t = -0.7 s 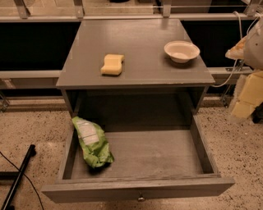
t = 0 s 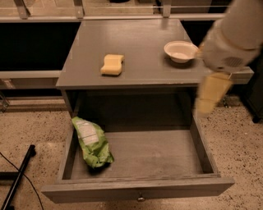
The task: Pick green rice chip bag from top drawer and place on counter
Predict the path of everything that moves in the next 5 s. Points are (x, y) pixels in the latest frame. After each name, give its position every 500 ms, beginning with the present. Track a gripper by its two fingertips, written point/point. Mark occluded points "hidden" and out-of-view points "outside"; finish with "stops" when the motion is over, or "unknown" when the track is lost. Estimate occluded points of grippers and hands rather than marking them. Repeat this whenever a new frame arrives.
green rice chip bag: (93, 143) (93, 143) (93, 143) (93, 143) (93, 143) (93, 143) (93, 143) (90, 141) (86, 138) (86, 137) (84, 135)
robot gripper with tan fingers: (196, 55)/(201, 115) (152, 64)/(165, 119) (108, 74)/(129, 123) (94, 83)/(122, 127) (73, 100)/(112, 133) (66, 116)/(106, 144) (66, 127)/(102, 151) (66, 133)/(94, 152) (67, 135)/(85, 148) (68, 137)/(83, 146) (67, 136)/(81, 144)

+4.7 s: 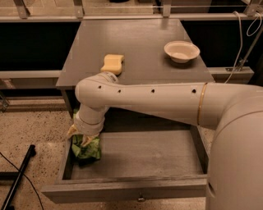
green rice chip bag: (86, 137) (83, 135) (79, 133) (77, 130) (79, 105) (92, 72) (112, 48) (127, 38) (138, 31) (138, 26) (136, 22)
robot gripper with tan fingers: (68, 137)/(83, 146) (66, 135)/(79, 144) (65, 133)/(76, 141) (64, 130)/(74, 138) (66, 106)/(77, 114) (78, 73)/(90, 80) (101, 46)/(110, 52) (118, 35)/(125, 41) (131, 27)/(136, 33) (131, 23)/(135, 29) (130, 18)/(134, 24)

